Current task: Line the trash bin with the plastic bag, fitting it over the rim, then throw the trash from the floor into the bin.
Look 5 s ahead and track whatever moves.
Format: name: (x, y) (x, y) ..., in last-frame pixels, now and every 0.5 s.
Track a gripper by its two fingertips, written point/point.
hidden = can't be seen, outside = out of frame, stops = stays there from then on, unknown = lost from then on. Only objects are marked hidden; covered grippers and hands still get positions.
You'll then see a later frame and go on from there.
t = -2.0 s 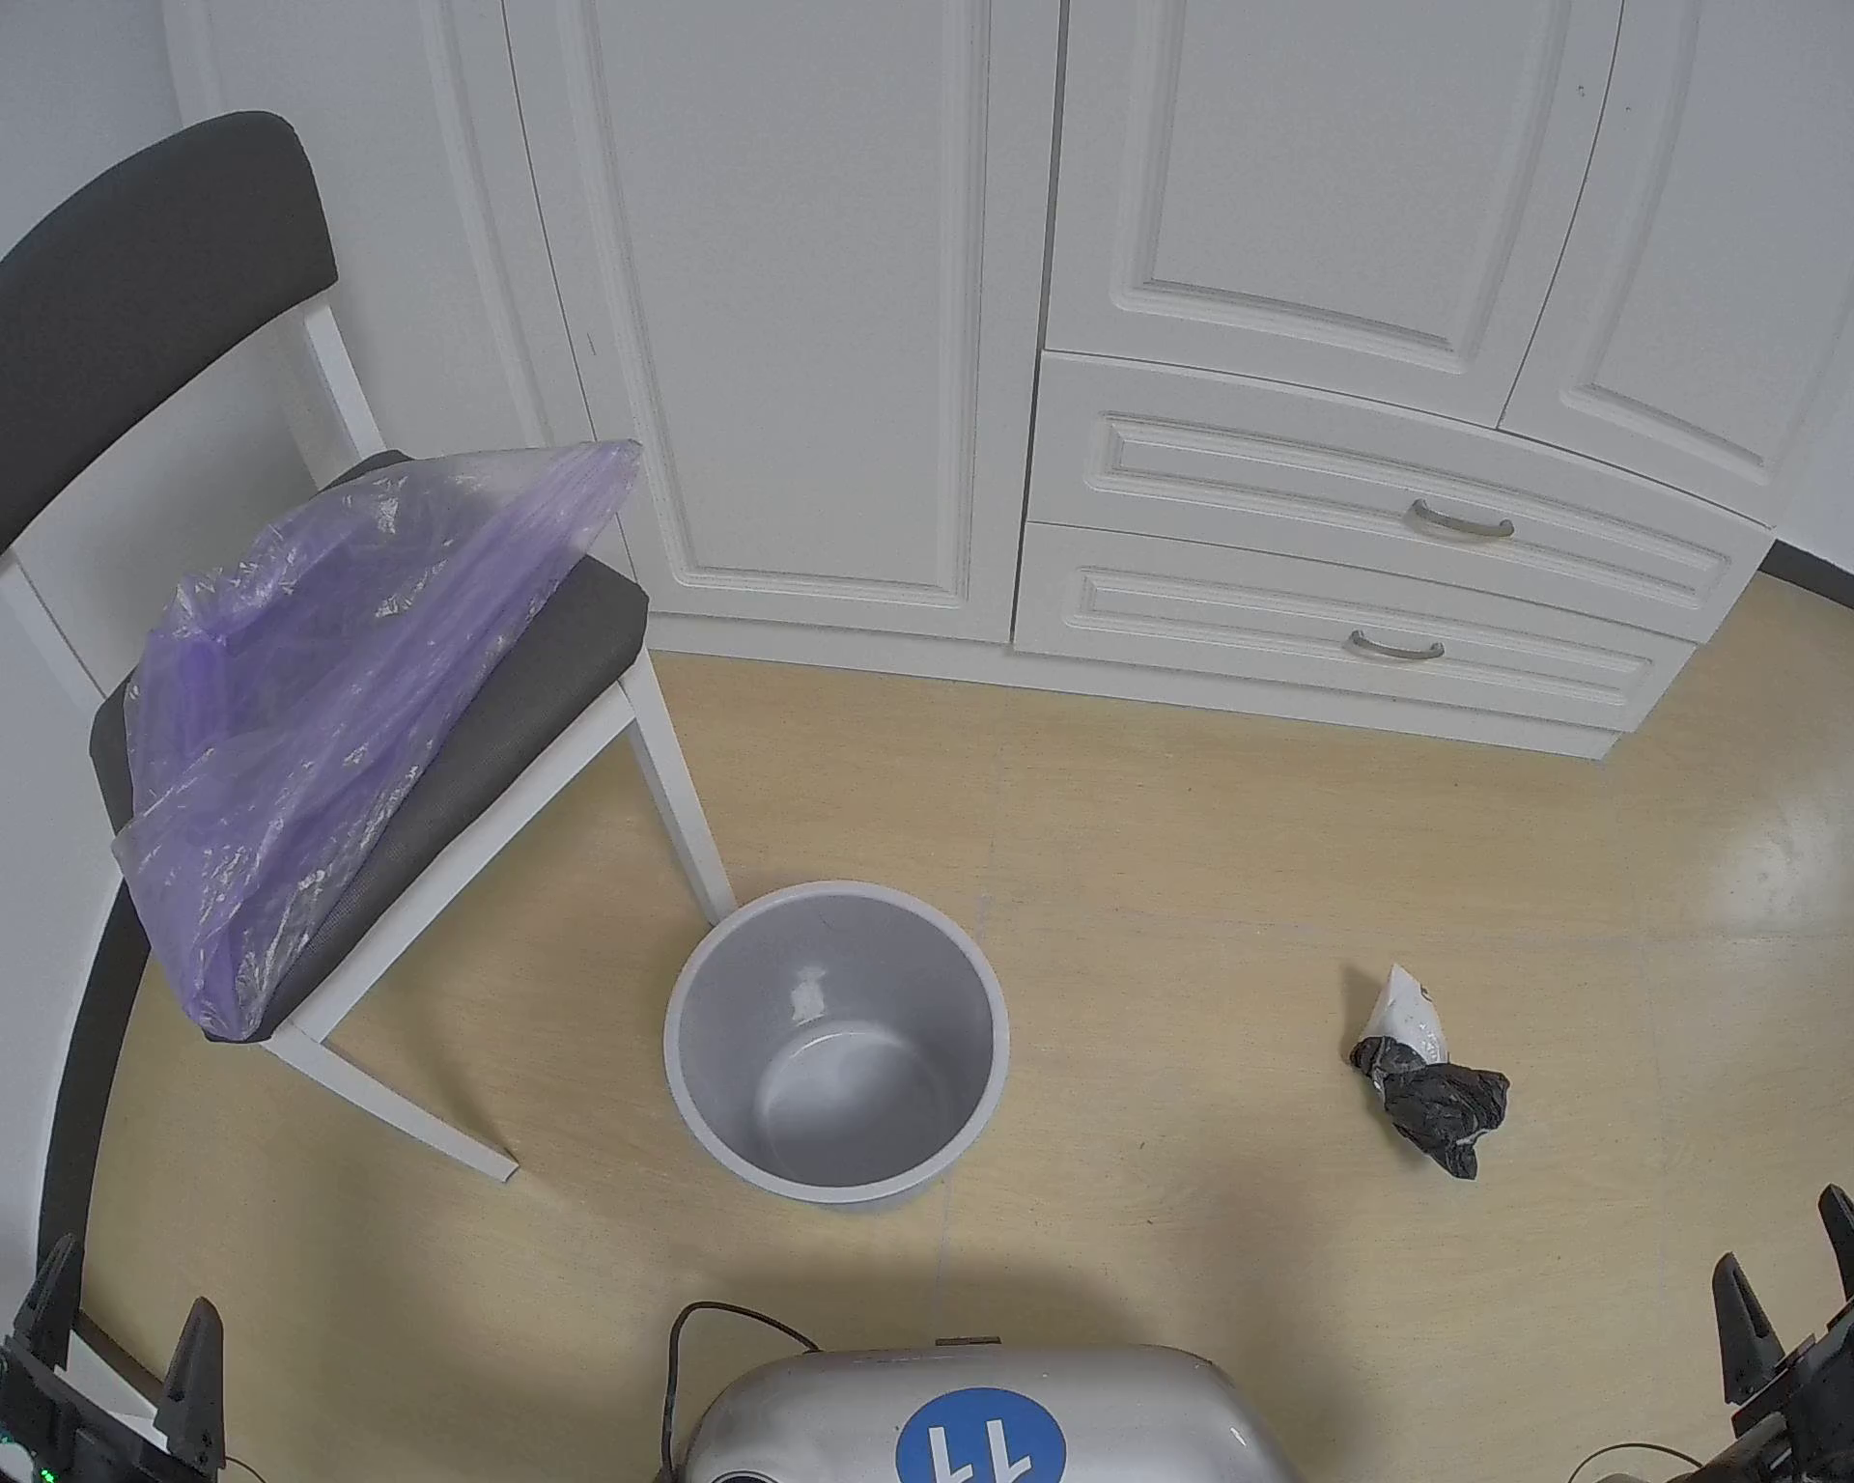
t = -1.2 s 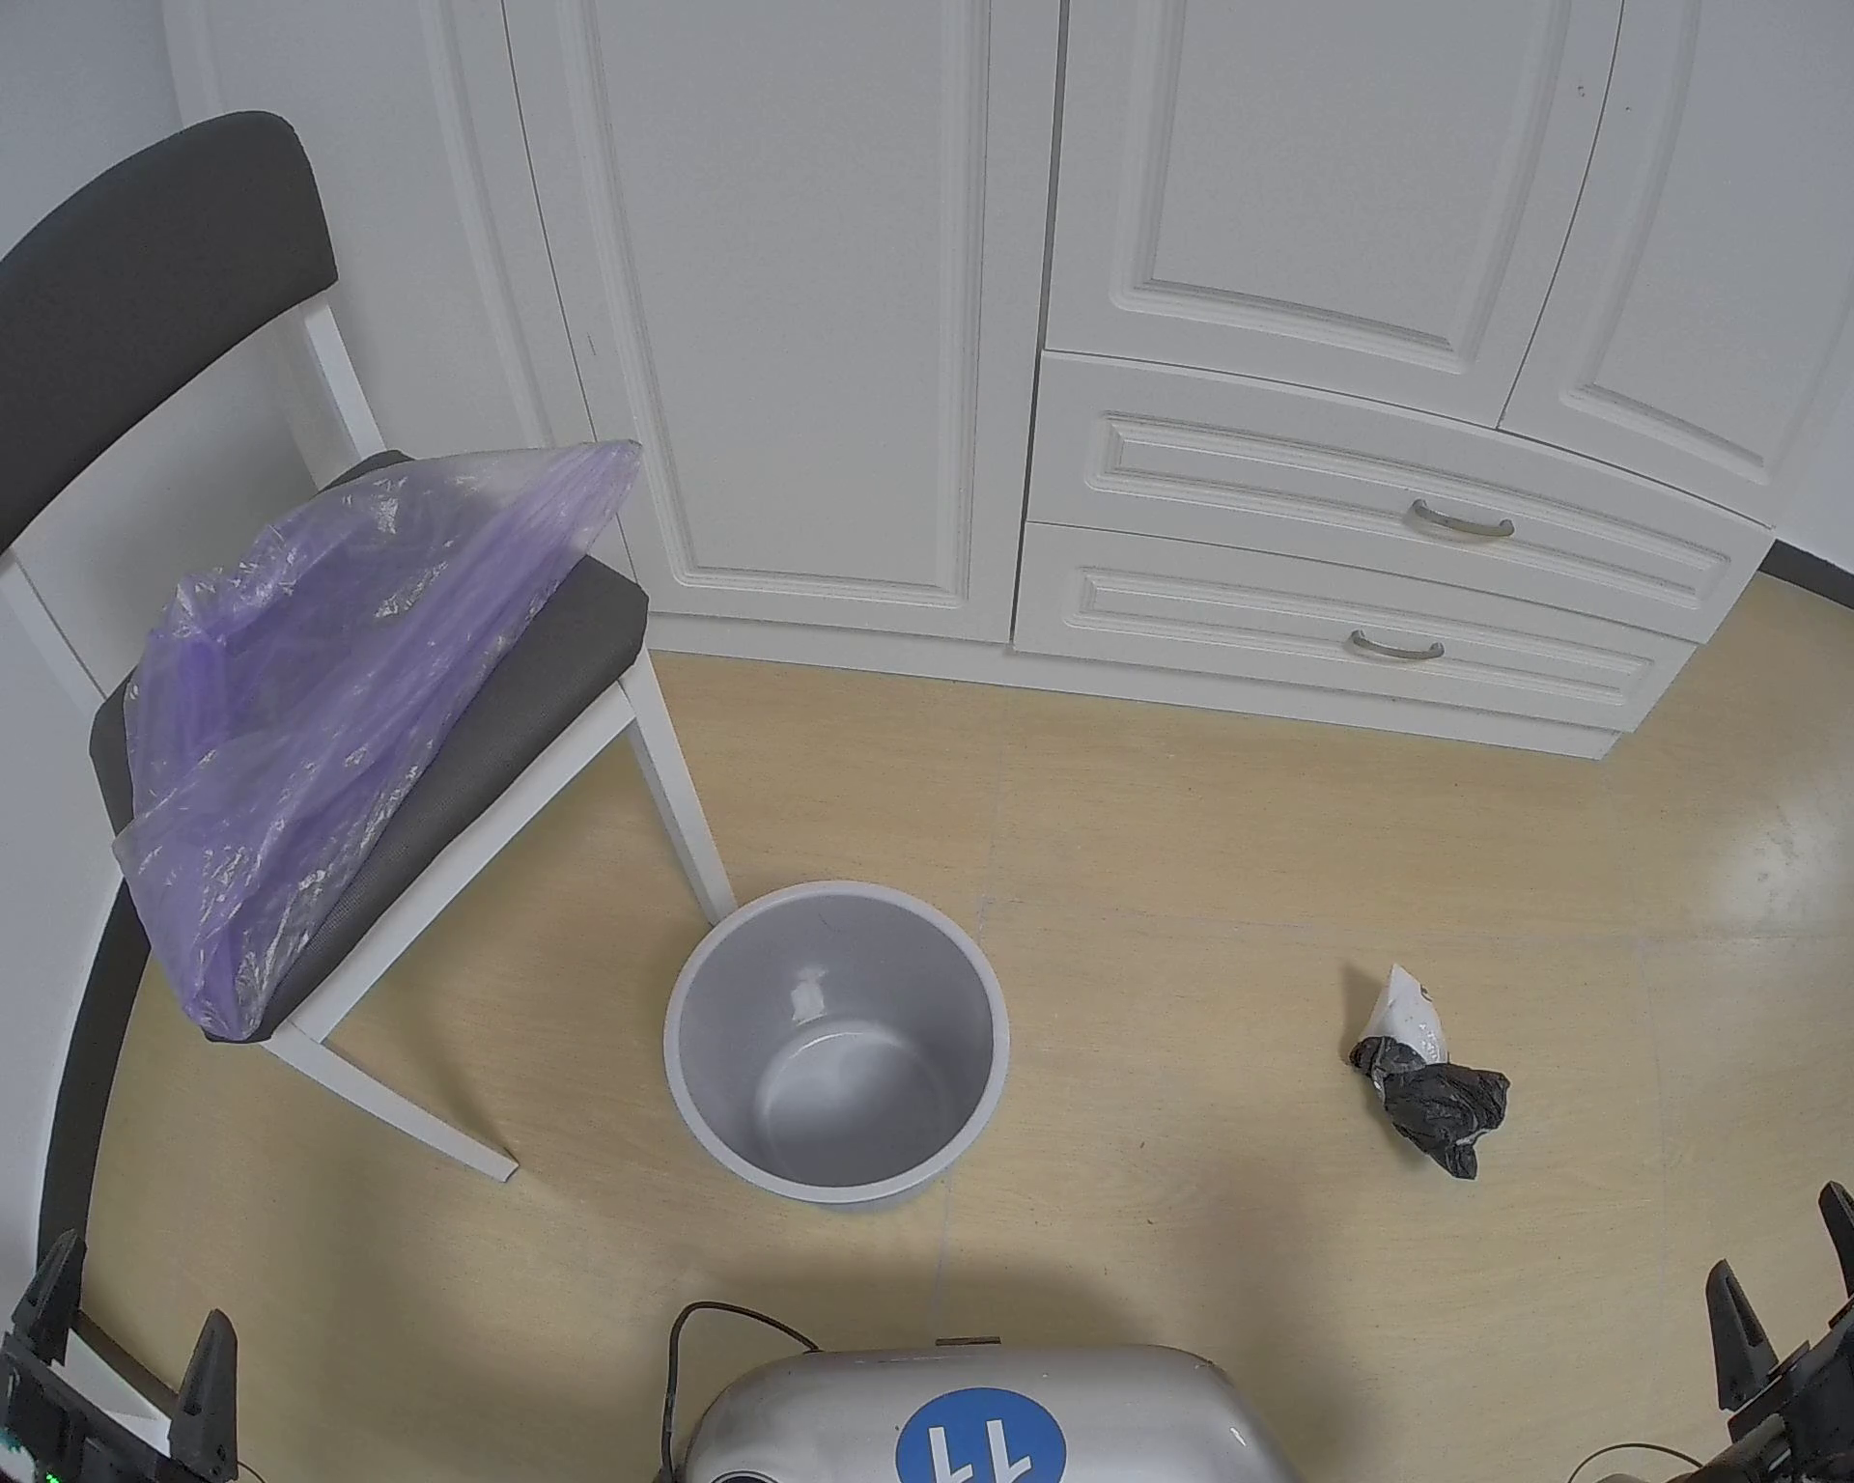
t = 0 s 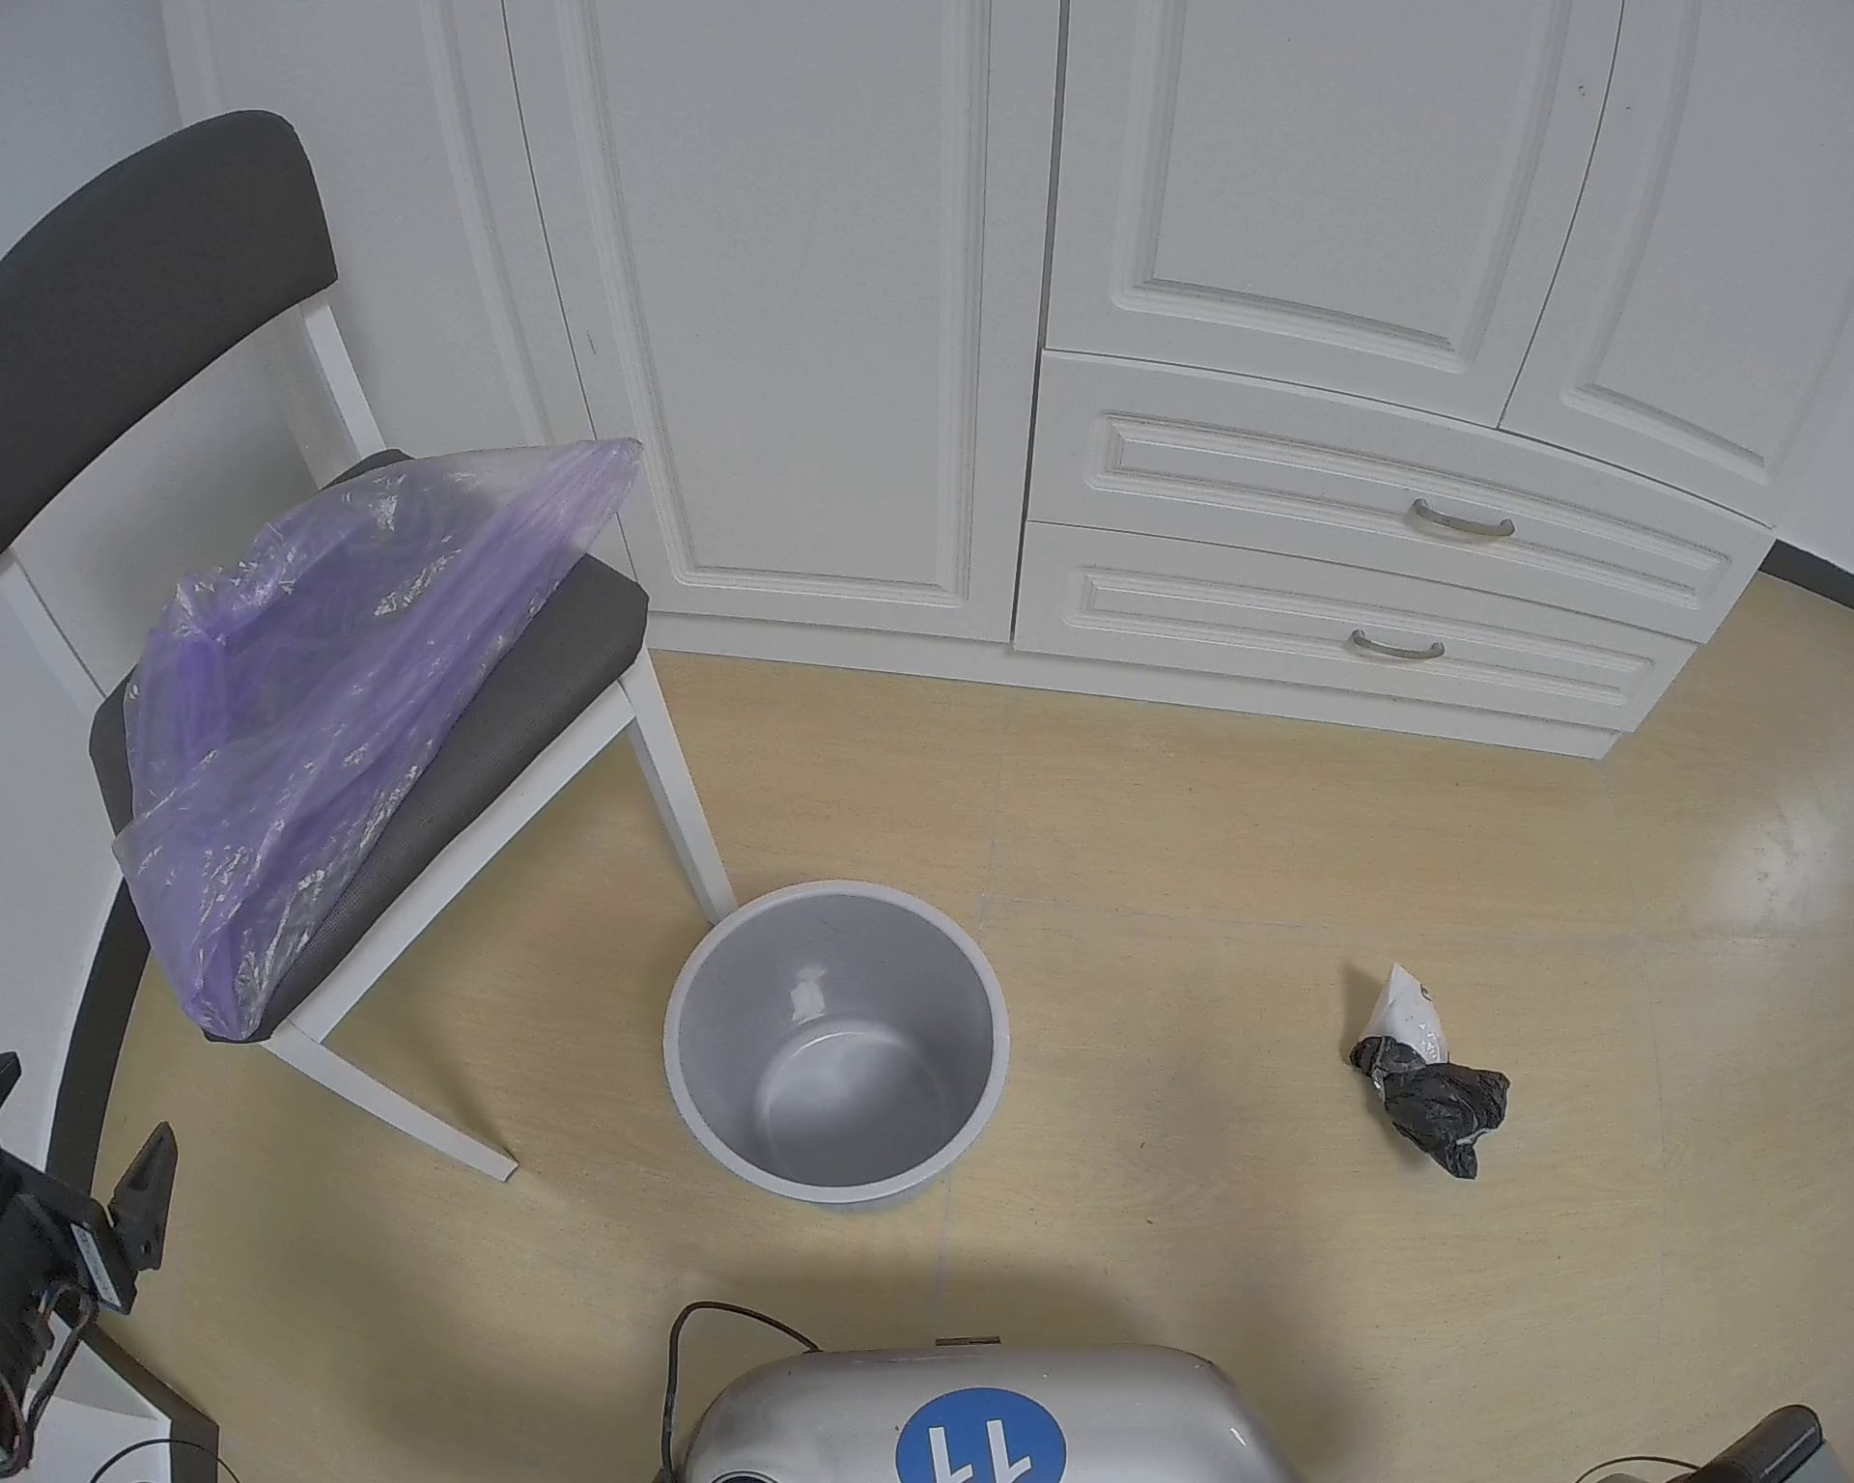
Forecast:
purple plastic bag: (336, 689) (336, 689) (333, 686) (329, 680) (327, 680) (322, 682) (321, 682) (329, 680) (339, 678) (348, 658) (348, 652)
robot's left gripper: (15, 1063)/(161, 1128) (82, 948)/(223, 1004) (88, 916)/(219, 949) (70, 881)/(196, 890) (48, 867)/(177, 885) (25, 857)/(153, 881) (105, 875)/(112, 877) (135, 890)/(143, 892) (167, 849)/(174, 851) (175, 820)/(183, 822) (181, 783)/(189, 785)
robot's right gripper: outside (1819, 723)/outside (1803, 702)/(1850, 747) (1802, 721)/(1843, 756) (1825, 724)/outside (1836, 723)/outside (1790, 765)/(1829, 786) (1766, 746)/(1811, 775) (1816, 698)/outside outside (1849, 711)/outside

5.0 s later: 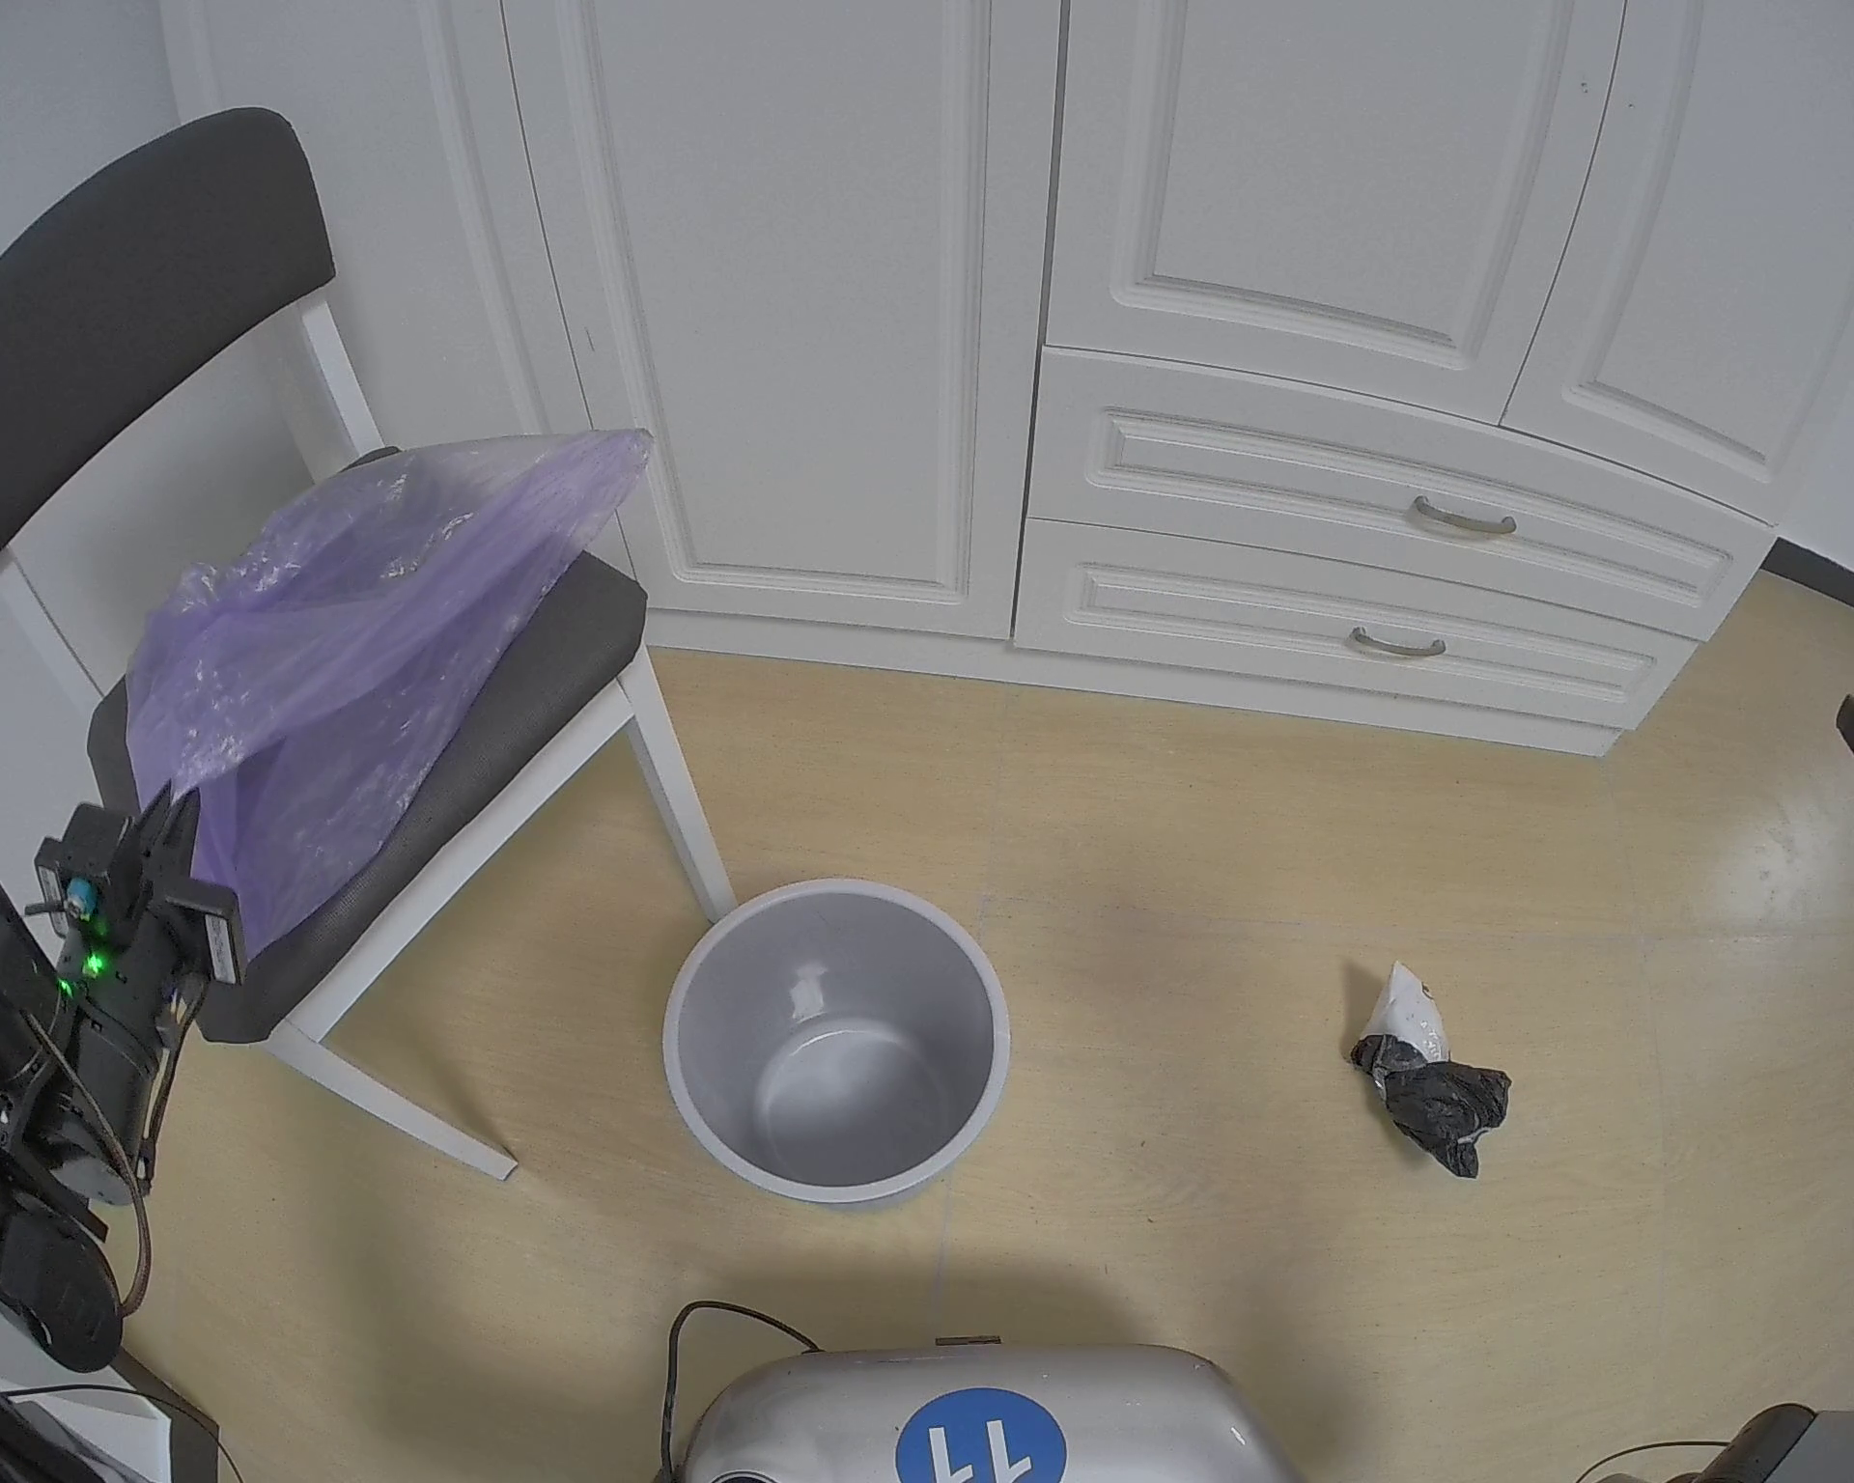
purple plastic bag: (348, 652) (397, 623) (458, 571) (614, 626) (852, 803) (950, 949) (902, 975) (840, 900) (780, 814) (711, 726) (634, 683)
robot's left gripper: (181, 783)/(189, 785) (242, 594)/(251, 596) (358, 446)/(369, 448) (647, 604)/(661, 607) (954, 762)/(970, 765) (877, 743)/(894, 746) (764, 641)/(778, 641) (632, 528)/(643, 525) (560, 467)/(569, 463) (357, 300)/(360, 291) (231, 233)/(232, 222)
robot's right gripper: (1849, 711)/outside outside (1797, 370)/outside (1522, 666)/(1662, 655) (1379, 774)/(1536, 748) (1242, 949)/(1400, 902) (1126, 1219)/(1278, 1115) (1104, 1257)/(1250, 1154) (1023, 1097)/(1174, 1054) (1034, 935)/(1179, 927) (1035, 909)/(1174, 912)

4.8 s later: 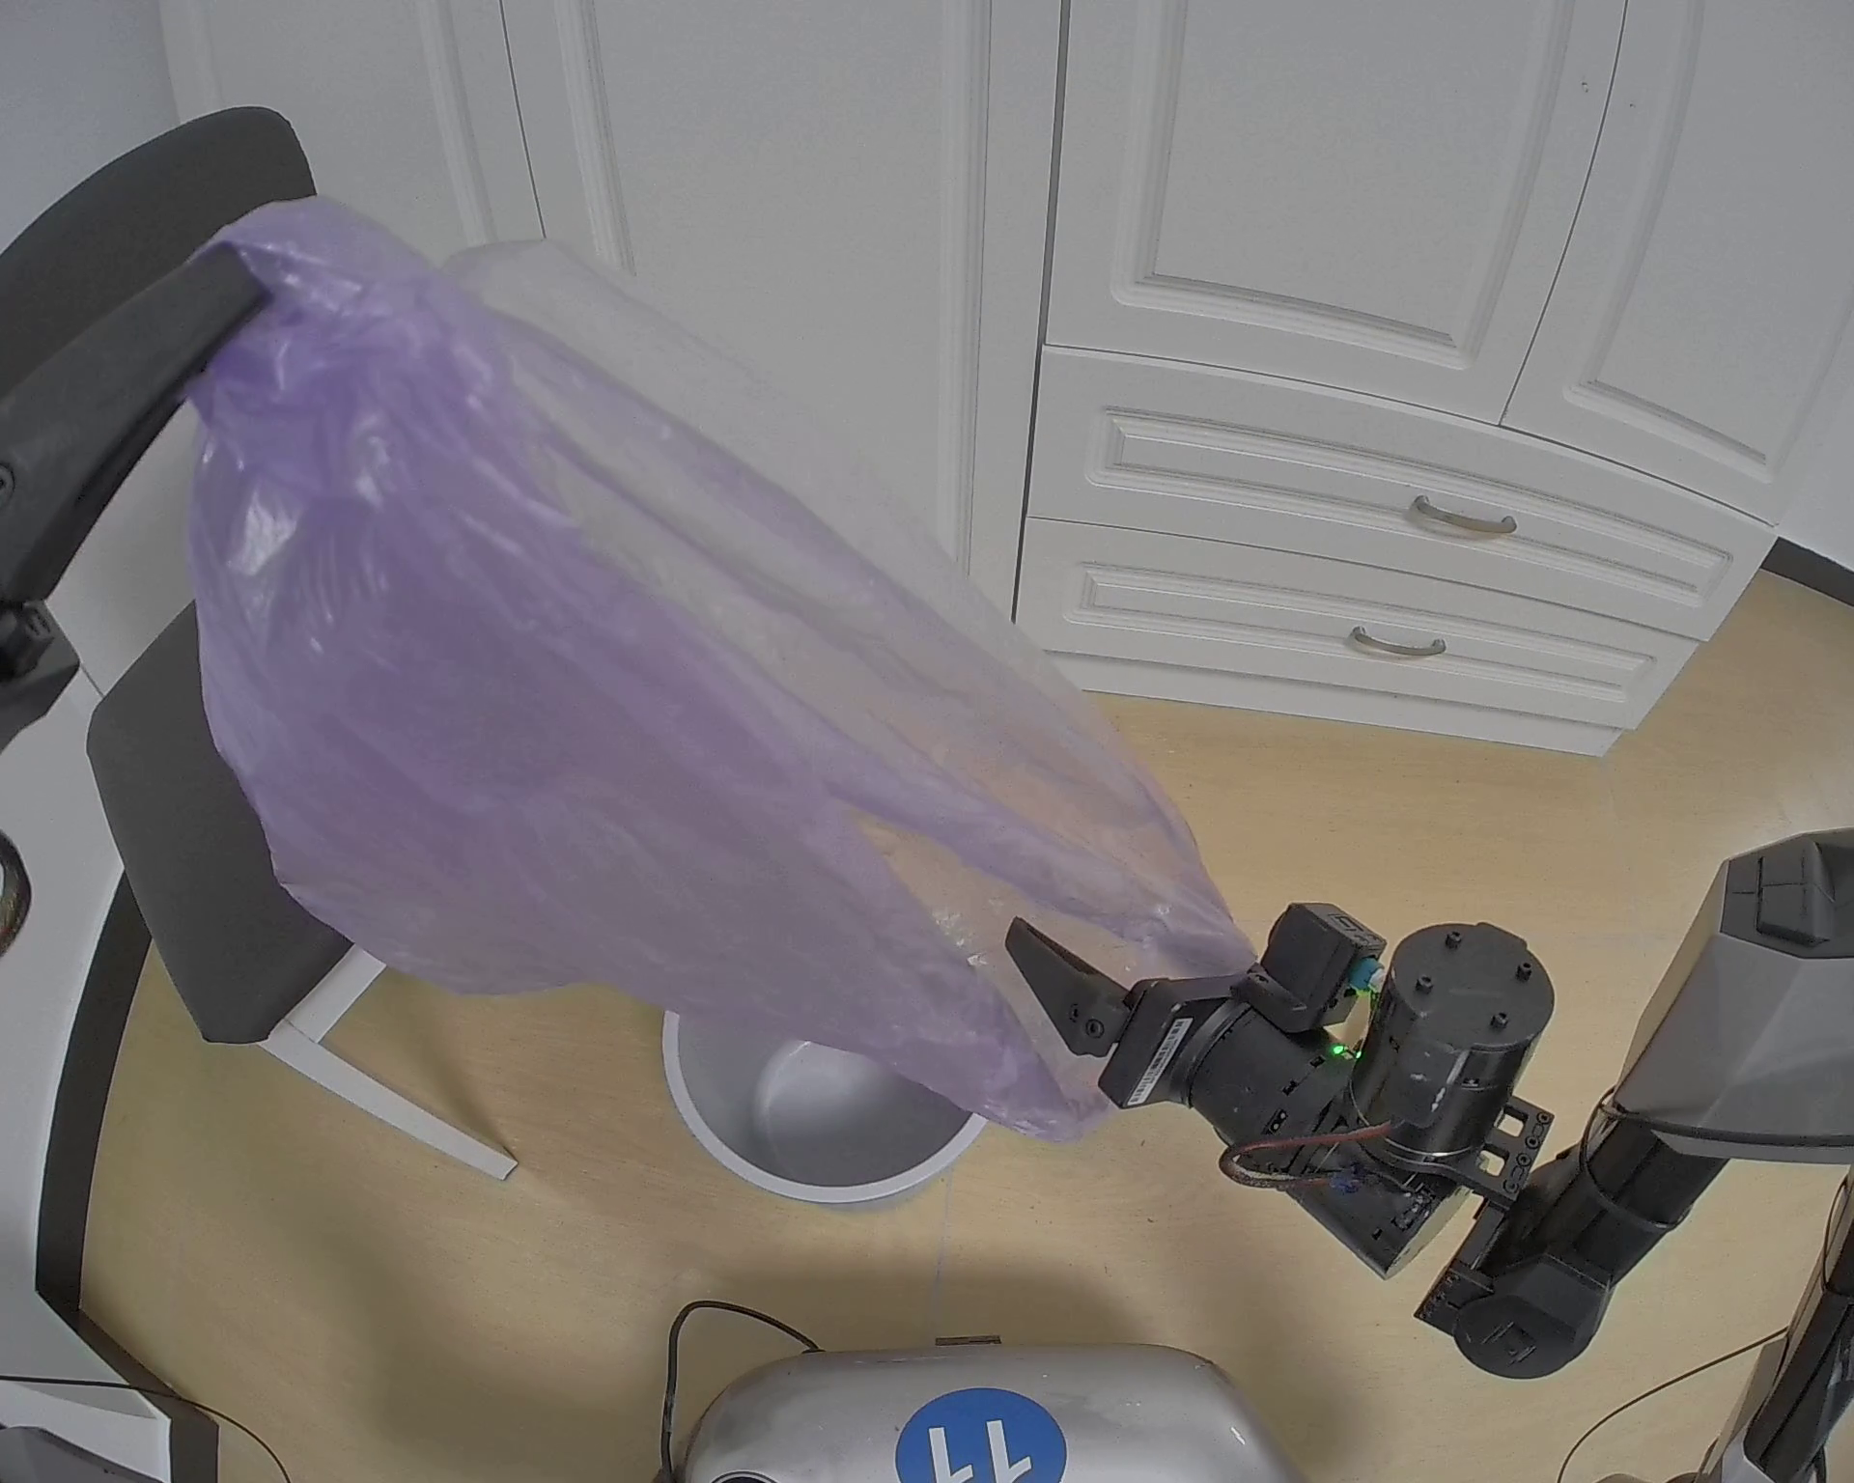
purple plastic bag: (658, 686) (600, 678) (582, 687) (565, 697) (547, 707) (710, 807) (872, 907) (995, 993) (955, 1024) (922, 1060) (938, 1040)
robot's left gripper: (270, 248)/(271, 238) (214, 228)/(214, 218) (195, 220)/(195, 209) (180, 218)/(179, 207) (180, 218)/(179, 208) (225, 253)/(225, 243) (461, 483)/(468, 480) (632, 713)/(644, 715) (495, 788)/(504, 789) (488, 848)/(498, 850) (518, 876)/(527, 879)
robot's right gripper: (1022, 930)/(1162, 930) (1056, 878)/(1194, 884) (1058, 940)/(1198, 930) (1036, 971)/(1176, 957) (1004, 990)/(1138, 978) (1082, 951)/(1090, 950) (1210, 965)/(1218, 963) (1309, 981)/(1316, 978) (1296, 1073)/(1302, 1068) (1270, 1071)/(1277, 1067) (1297, 1010)/(1303, 1007)

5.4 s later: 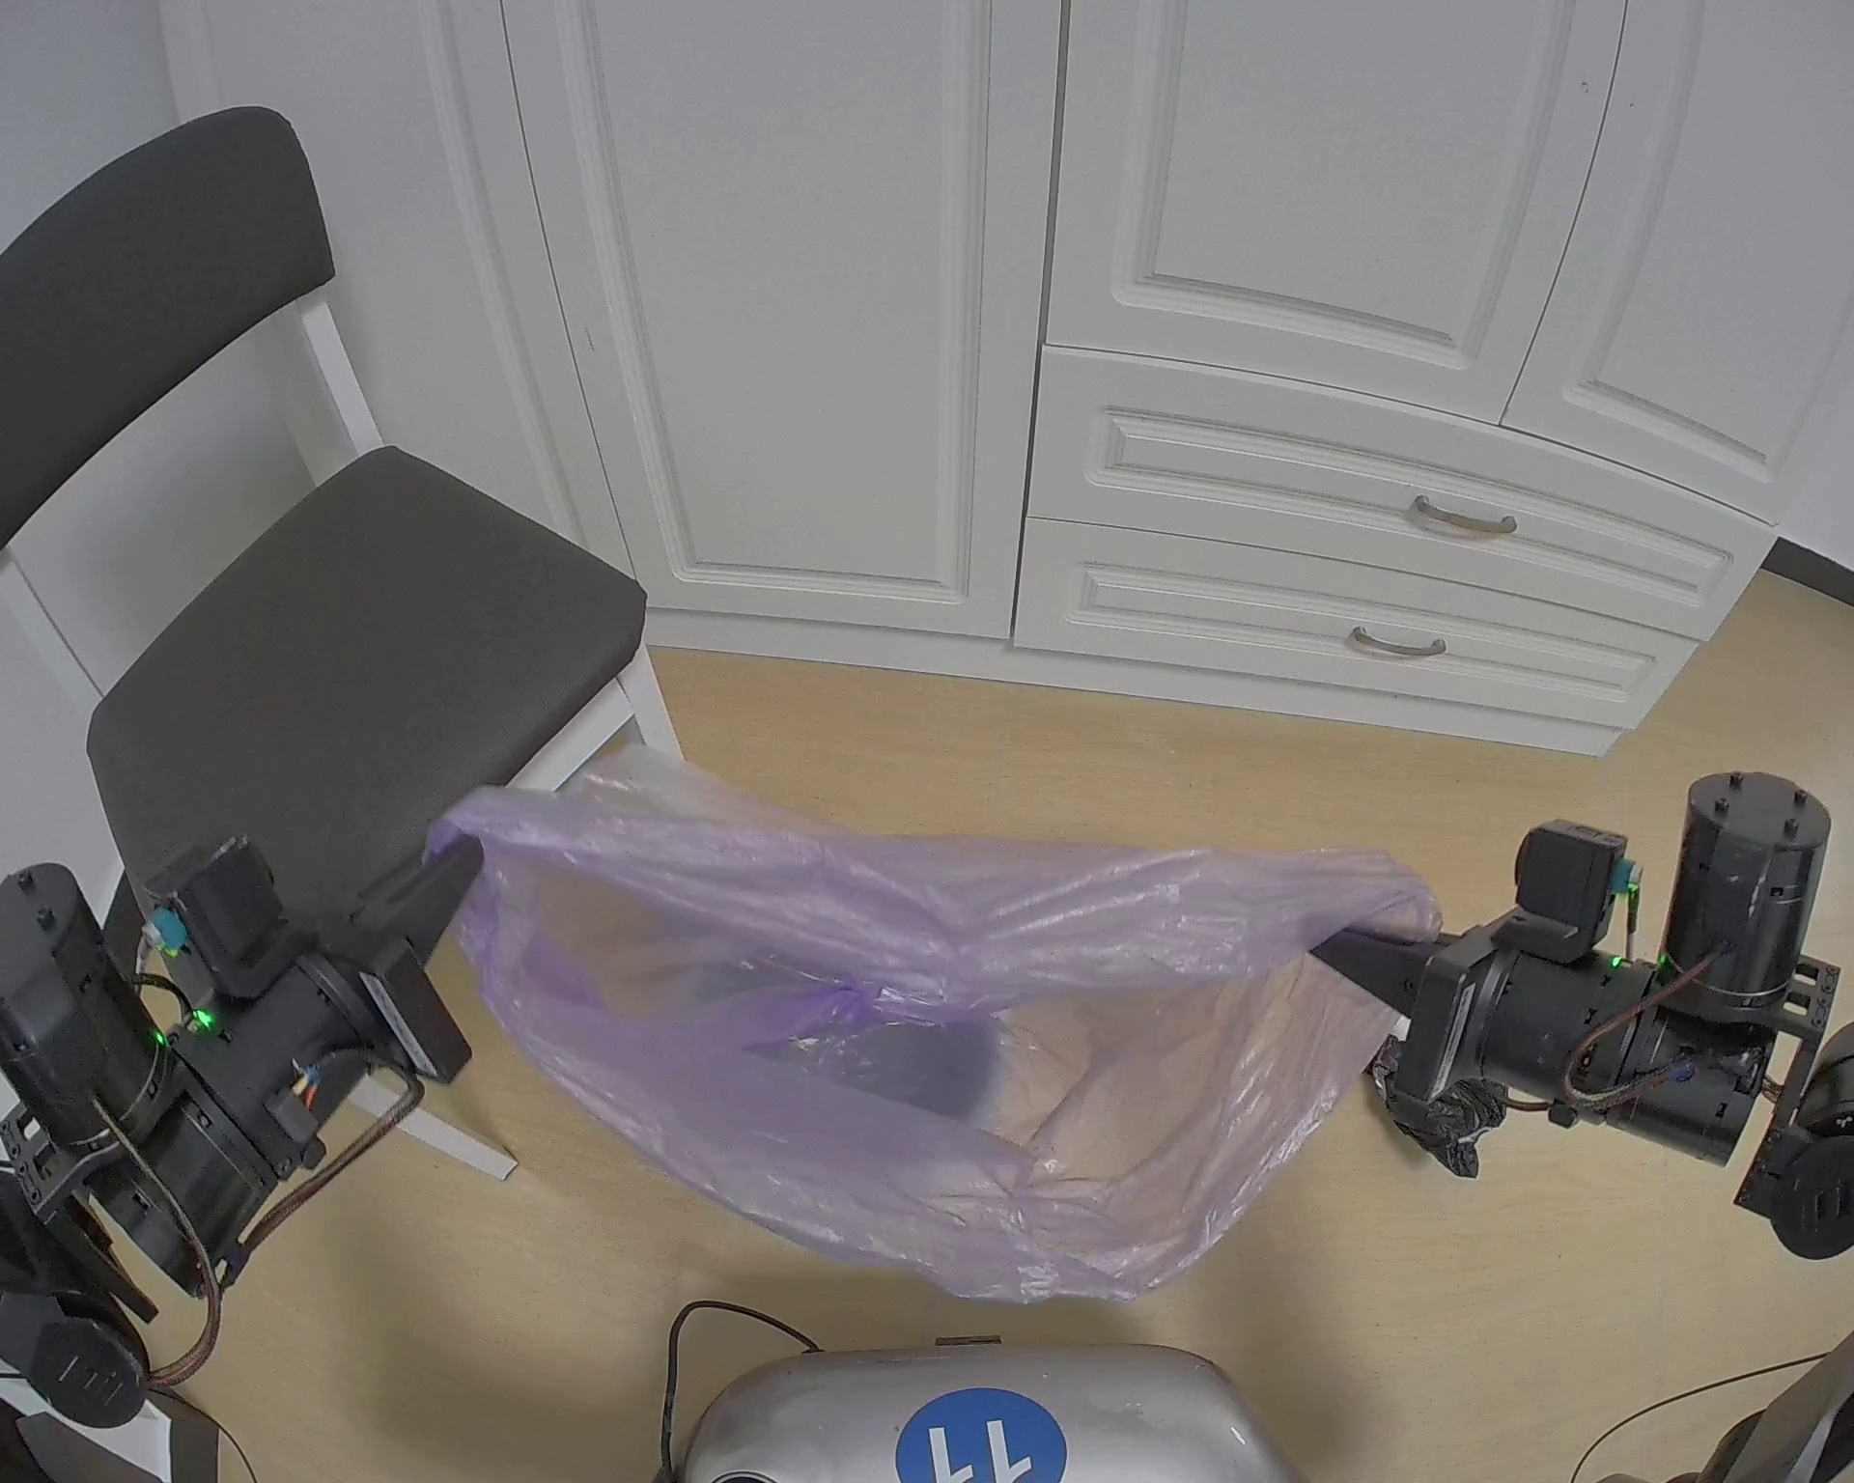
purple plastic bag: (938, 1020) (1017, 944) (989, 983) (961, 1022) (953, 1057) (973, 1084) (971, 1117) (937, 1159) (907, 1151) (878, 1131) (856, 1117)
robot's left gripper: (460, 839)/(469, 840) (497, 902)/(505, 903) (518, 843)/(527, 843) (462, 936)/(470, 939) (396, 939)/(404, 942) (428, 903)/(436, 907) (713, 881)/(723, 888) (788, 876)/(799, 880) (807, 952)/(818, 956) (776, 822)/(784, 820) (805, 893)/(813, 891)
robot's right gripper: (1312, 933)/(1318, 931) (1438, 794)/(1443, 793) (1441, 849)/(1446, 847) (1402, 969)/(1408, 965) (1417, 998)/(1423, 992) (1429, 960)/(1436, 953) (1328, 1025)/(1335, 1015) (1101, 1070)/(1109, 1061) (1026, 1052)/(1035, 1046) (967, 951)/(976, 951) (948, 925)/(956, 925)

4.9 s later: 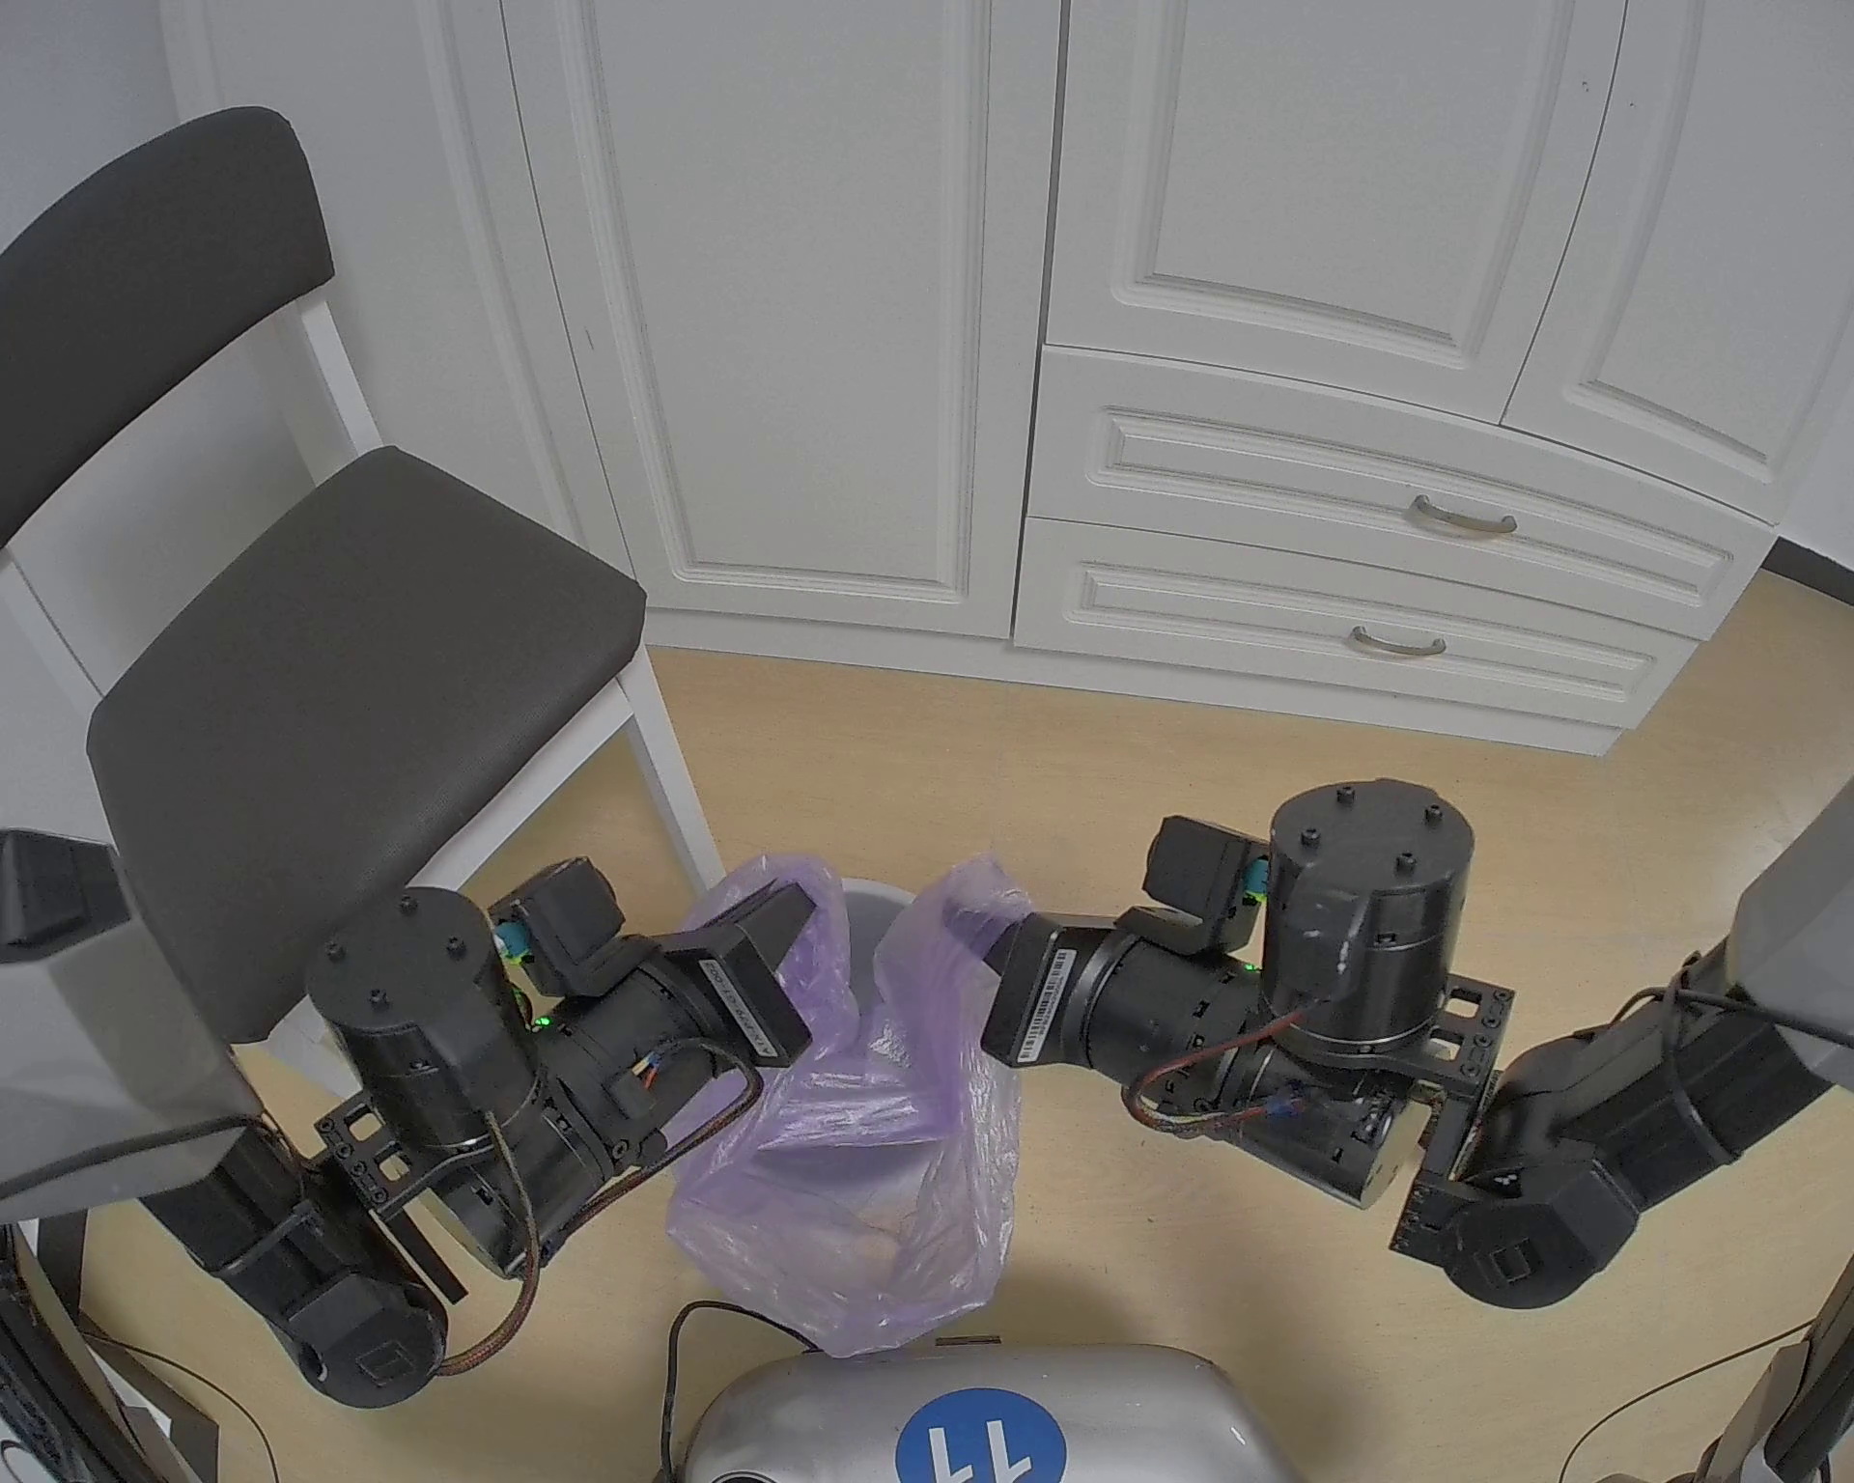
purple plastic bag: (855, 1115) (862, 1122) (851, 1113) (838, 1079) (845, 1057) (853, 1068) (854, 1090) (866, 1110) (874, 1132) (876, 1143) (879, 1151)
robot's left gripper: (802, 881)/(810, 879) (815, 909)/(822, 906) (787, 903)/(792, 899) (739, 908)/(744, 904) (718, 889)/(723, 885) (744, 898)/(749, 894) (673, 936)/(681, 937) (579, 997)/(587, 999) (578, 1050)/(586, 1053) (542, 1097)/(550, 1100) (518, 1097)/(525, 1101)
robot's right gripper: (952, 913)/(960, 913) (950, 960)/(957, 960) (954, 955)/(960, 957) (947, 892)/(952, 895) (989, 849)/(994, 853) (971, 901)/(976, 905) (1046, 940)/(1053, 939) (1177, 1040)/(1184, 1036) (1205, 1090)/(1211, 1086) (1225, 1104)/(1231, 1099) (1230, 1117)/(1236, 1112)

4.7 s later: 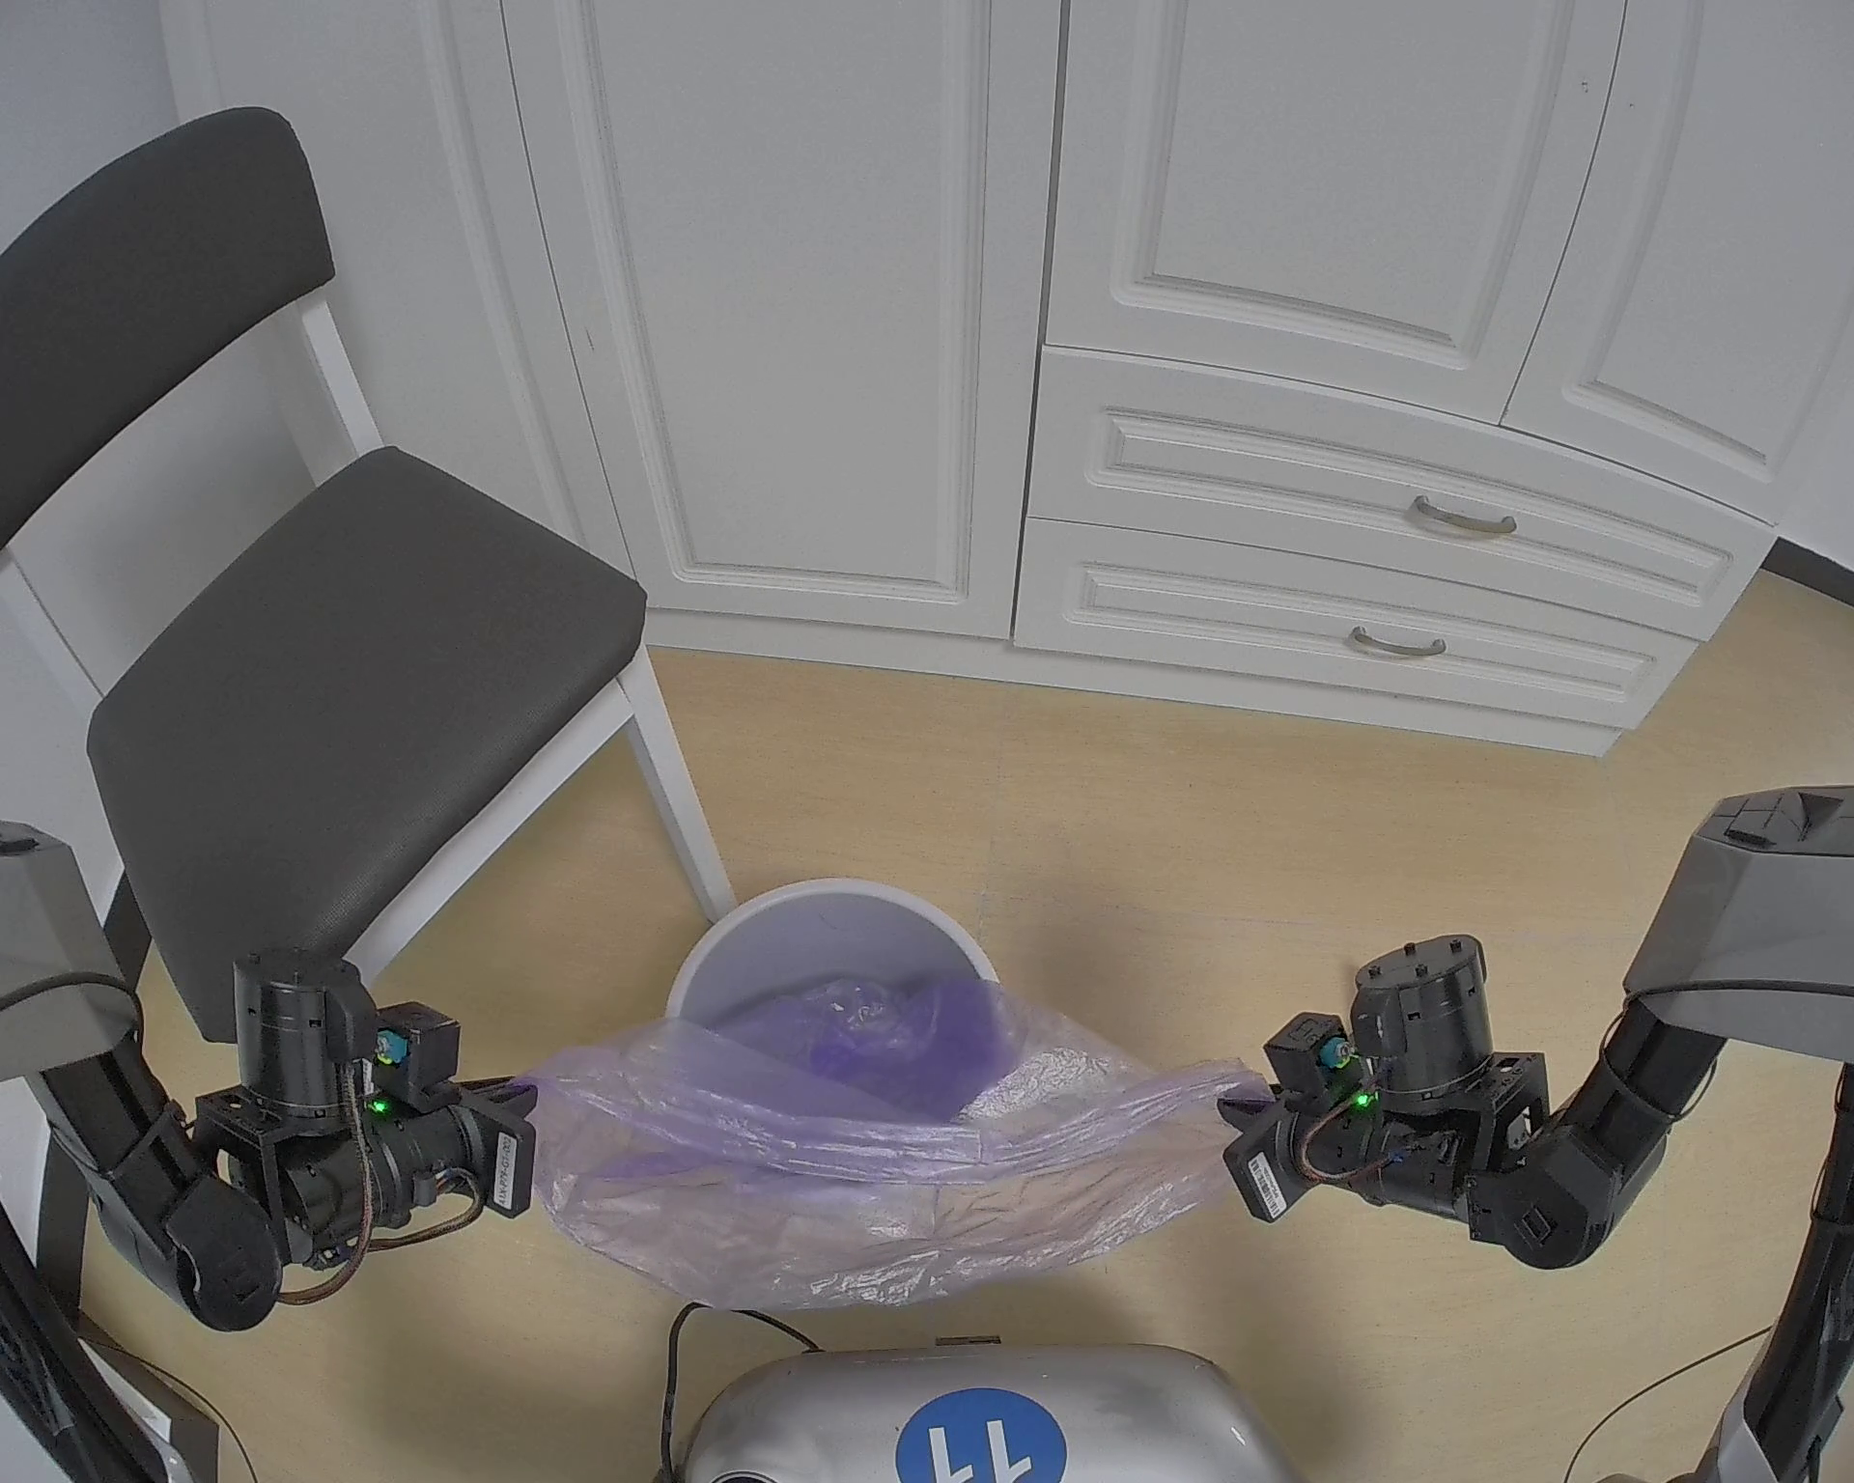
robot's left gripper: (523, 1087)/(530, 1090) (530, 1126)/(537, 1130) (568, 1068)/(575, 1070) (588, 1030)/(595, 1031) (558, 1034)/(633, 1045) (537, 1049)/(662, 1079) (513, 1065)/(642, 1107) (514, 1053)/(659, 1110) (567, 970)/(729, 1024) (541, 1034)/(681, 1150) (651, 1059)/(734, 1203)
robot's right gripper: (1228, 1105)/(1233, 1100) (1238, 1155)/(1243, 1150) (1165, 1097)/(1171, 1094) (1136, 1048)/(1142, 1046) (1104, 1048)/(1176, 1020) (1152, 1093)/(1264, 1015) (1186, 1061)/(1295, 982) (1141, 1147)/(1238, 1068) stops

